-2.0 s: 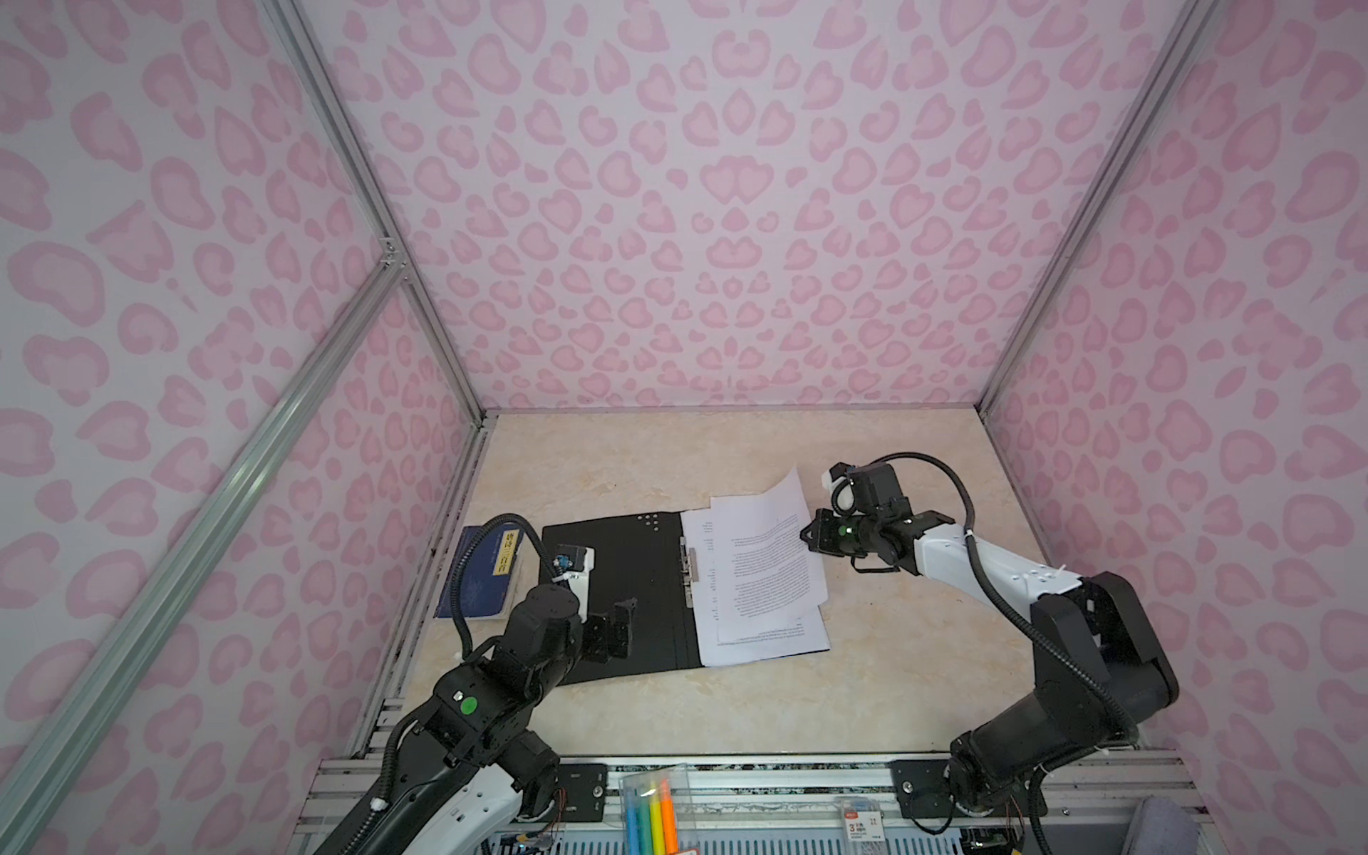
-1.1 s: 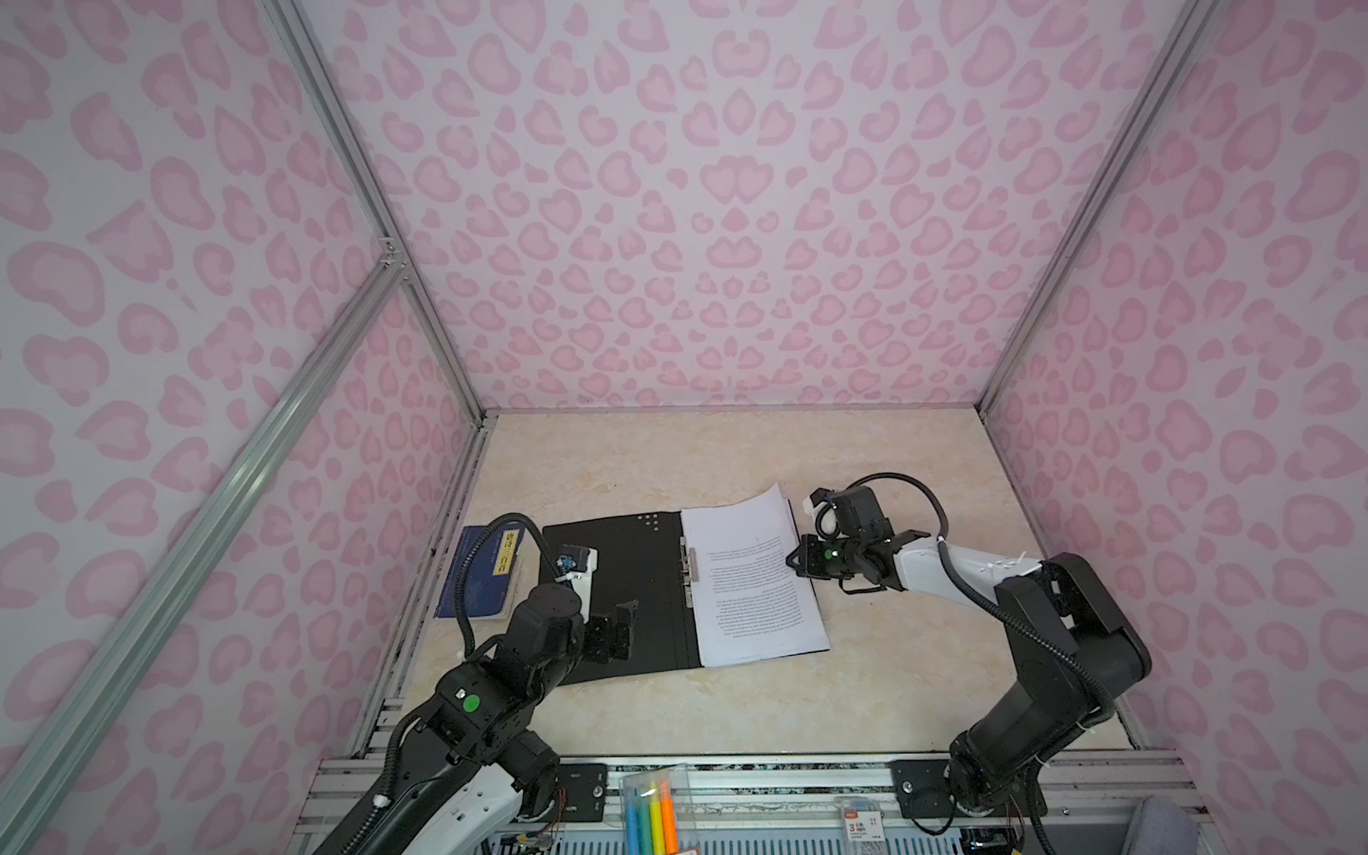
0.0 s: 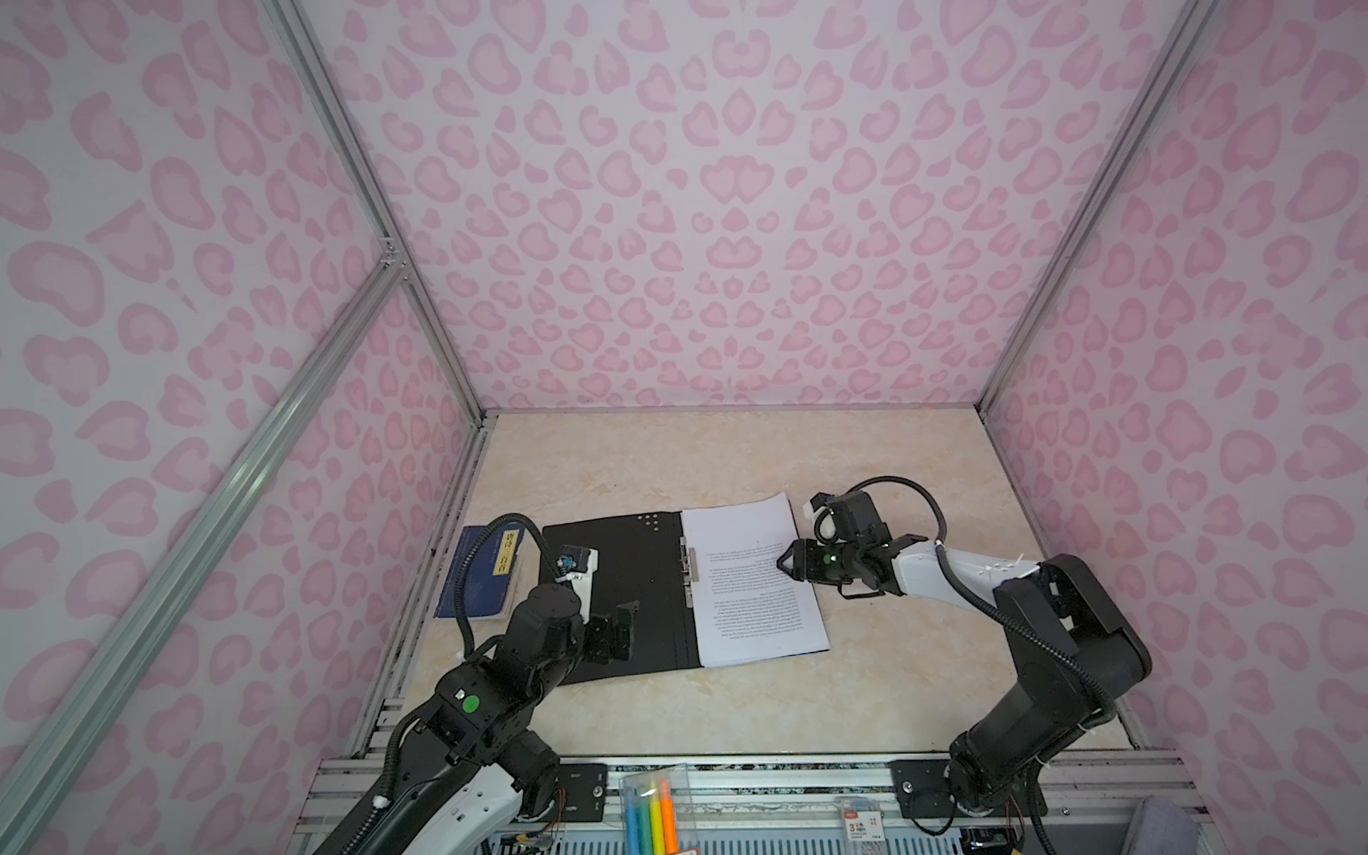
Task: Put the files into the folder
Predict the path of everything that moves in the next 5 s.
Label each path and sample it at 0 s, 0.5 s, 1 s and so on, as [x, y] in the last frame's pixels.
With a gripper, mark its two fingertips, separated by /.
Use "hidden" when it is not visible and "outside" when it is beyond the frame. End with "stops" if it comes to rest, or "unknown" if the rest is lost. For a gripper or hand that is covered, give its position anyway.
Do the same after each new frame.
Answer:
robot's left gripper: [579, 595]/[637, 604] [590, 599]/[647, 601] [611, 629]/[653, 610] [613, 631]/[653, 611] [613, 630]/[653, 611] [613, 630]/[653, 610] [610, 618]/[649, 599] [615, 590]/[647, 576] [626, 581]/[652, 570] stops
robot's right gripper: [778, 563]/[800, 566] [762, 529]/[795, 531] [674, 527]/[701, 522] [661, 537]/[688, 532] [659, 541]/[685, 537] [654, 544]/[679, 541] [654, 545]/[675, 543] [666, 563]/[686, 561] [684, 564]/[699, 572] [671, 555]/[684, 566] [669, 562]/[678, 569]

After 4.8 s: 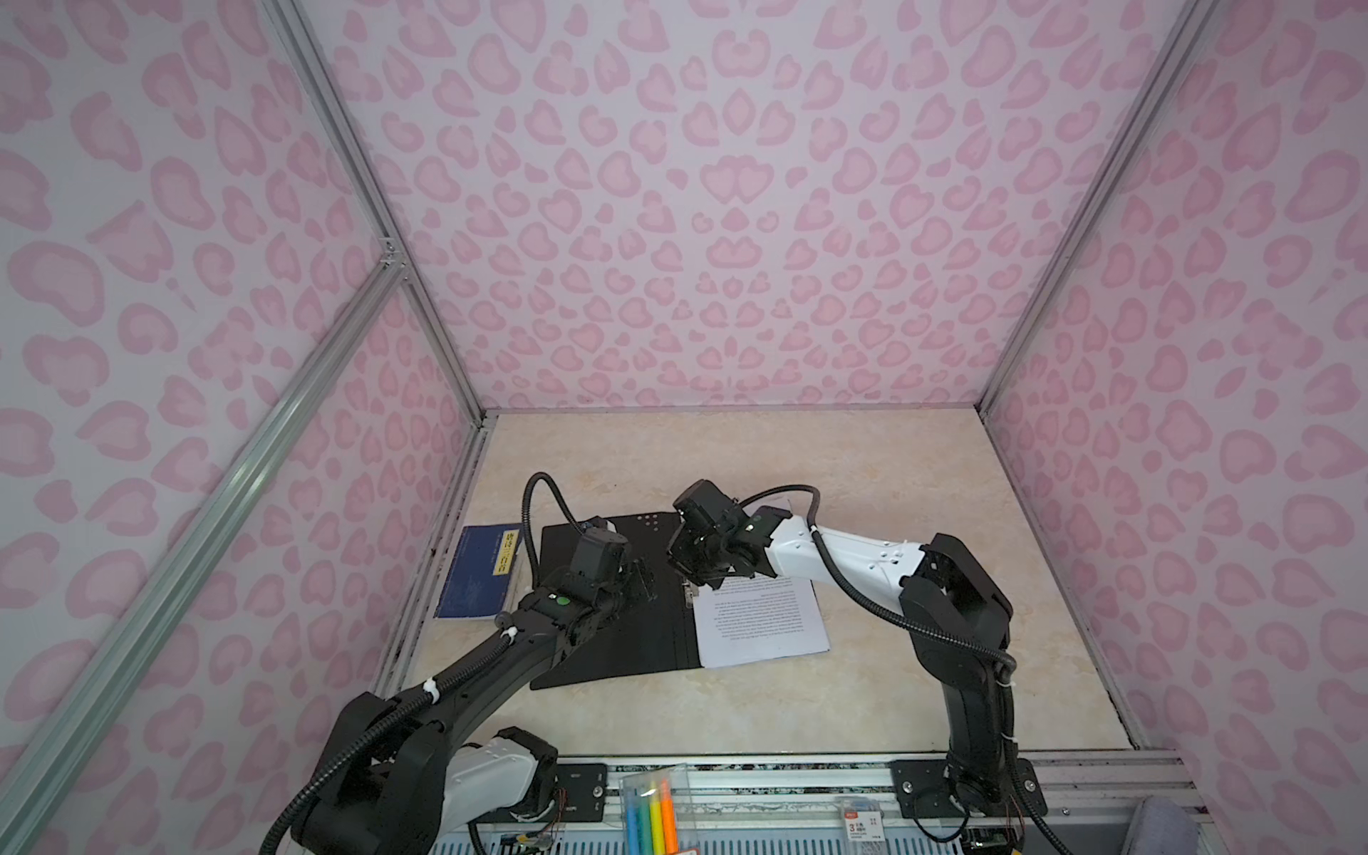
orange folder with black interior: [680, 590] [680, 590] [680, 590] [680, 590] [680, 590] [679, 590] [678, 589] [679, 590] [686, 594] [697, 582] [705, 573]
white printed paper: [752, 579] [752, 579] [752, 579] [752, 579] [752, 579] [752, 579] [752, 577] [753, 574] [756, 569] [766, 563] [773, 560]
robot's left gripper: [626, 583]/[654, 573] [628, 581]/[655, 571] [628, 580]/[655, 570] [630, 581]/[657, 570] [631, 581]/[658, 571] [632, 582]/[659, 572] [633, 582]/[660, 572] [641, 583]/[668, 574] [685, 569]/[697, 565] [694, 557]/[700, 556] [703, 553]/[705, 553]
robot's right gripper: [667, 559]/[677, 567] [674, 568]/[679, 572] [675, 573]/[682, 579] [672, 572]/[680, 579] [673, 565]/[682, 573] [675, 567]/[682, 573] [679, 567]/[685, 572] [685, 576]/[686, 576] [698, 583]/[698, 584] [704, 577]/[705, 577] [715, 575]/[716, 576]

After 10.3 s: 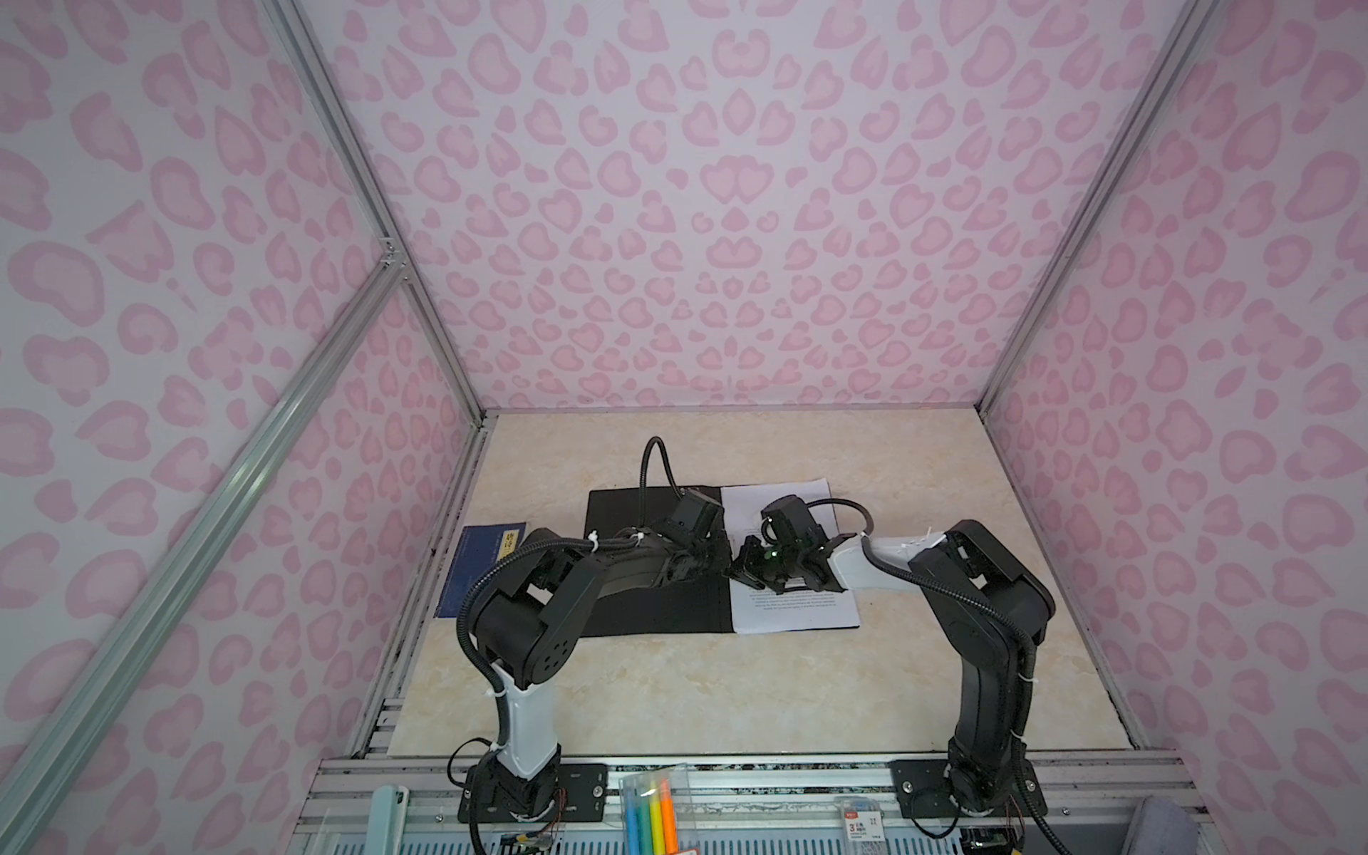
orange folder with black interior: [720, 556] [720, 556] [720, 556] [720, 556] [720, 554] [720, 556] [720, 558] [720, 558] [720, 558] [720, 539] [748, 526]
robot's left gripper: [720, 561]/[724, 560] [718, 563]/[727, 561] [719, 564]/[726, 562] [720, 562]/[728, 559] [719, 560]/[728, 557] [710, 555]/[743, 543] [683, 542]/[730, 529] [573, 610]/[619, 587] [575, 592]/[617, 568] [596, 569]/[632, 543] [715, 501]/[752, 493]
robot's right gripper: [728, 572]/[729, 573] [730, 574]/[730, 574] [724, 573]/[725, 573] [724, 575]/[724, 575] [717, 570]/[720, 571] [724, 566]/[732, 570] [733, 535]/[758, 547] [818, 529]/[848, 547] [819, 525]/[842, 544] [817, 520]/[839, 538] [803, 520]/[824, 538]

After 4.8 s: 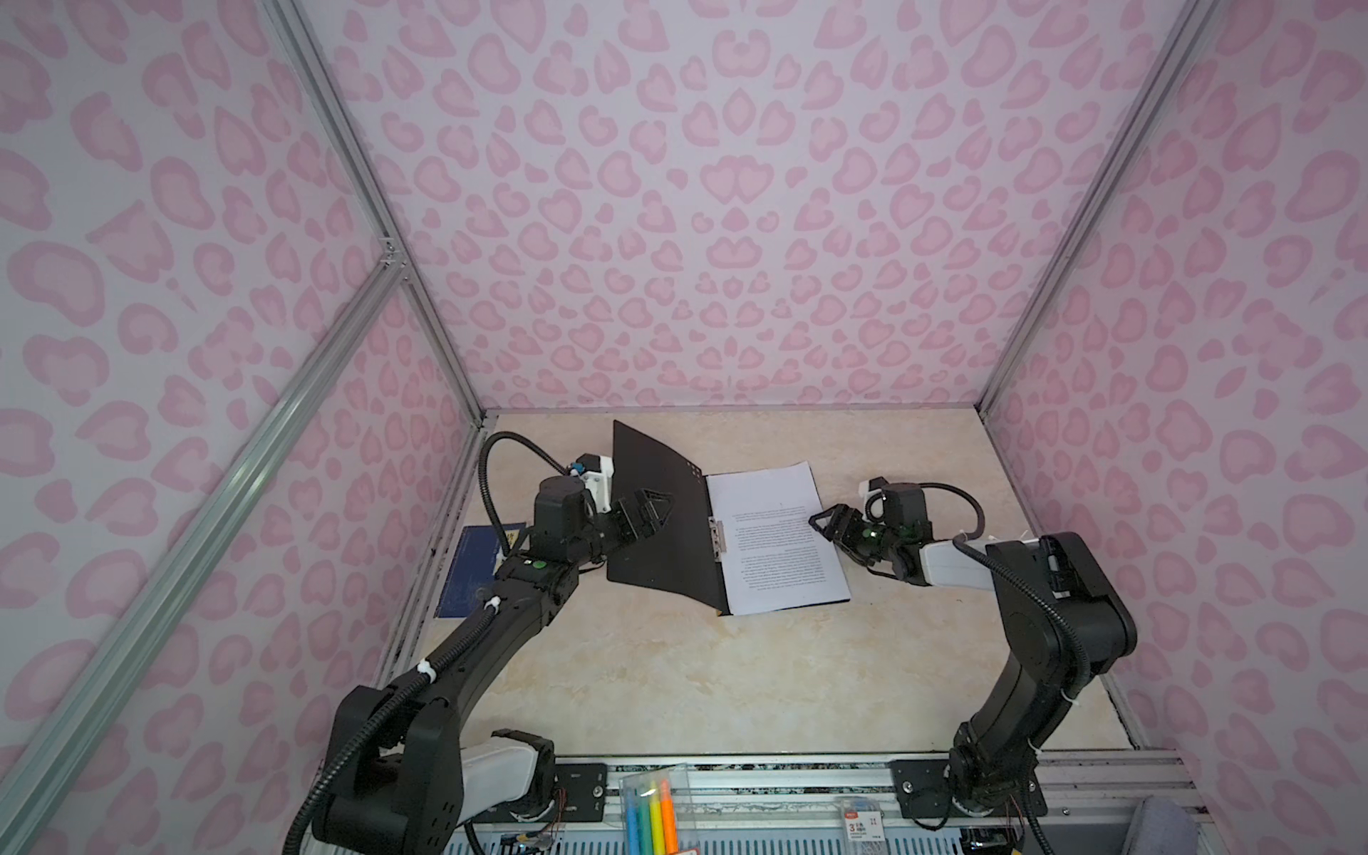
orange folder with black interior: [720, 528] [746, 527] [722, 528] [727, 528] [738, 540] [739, 568] stops
robot's left gripper: [645, 517]/[679, 500] [781, 507]/[823, 502] [694, 509]/[737, 498] [656, 539]/[696, 523] [681, 553]/[722, 545] [670, 587]/[713, 576] [638, 546]/[684, 535] [492, 556]/[545, 529] [498, 545]/[550, 528] [506, 532]/[559, 518] [508, 532]/[561, 518]
robot's right gripper: [809, 522]/[829, 539] [807, 517]/[826, 539] [806, 507]/[830, 526] [760, 519]/[787, 527] [773, 563]/[801, 571] [770, 581]/[799, 590] [820, 545]/[860, 566] [943, 548]/[997, 575] [949, 541]/[1005, 565] [909, 516]/[963, 525] [902, 517]/[956, 523]

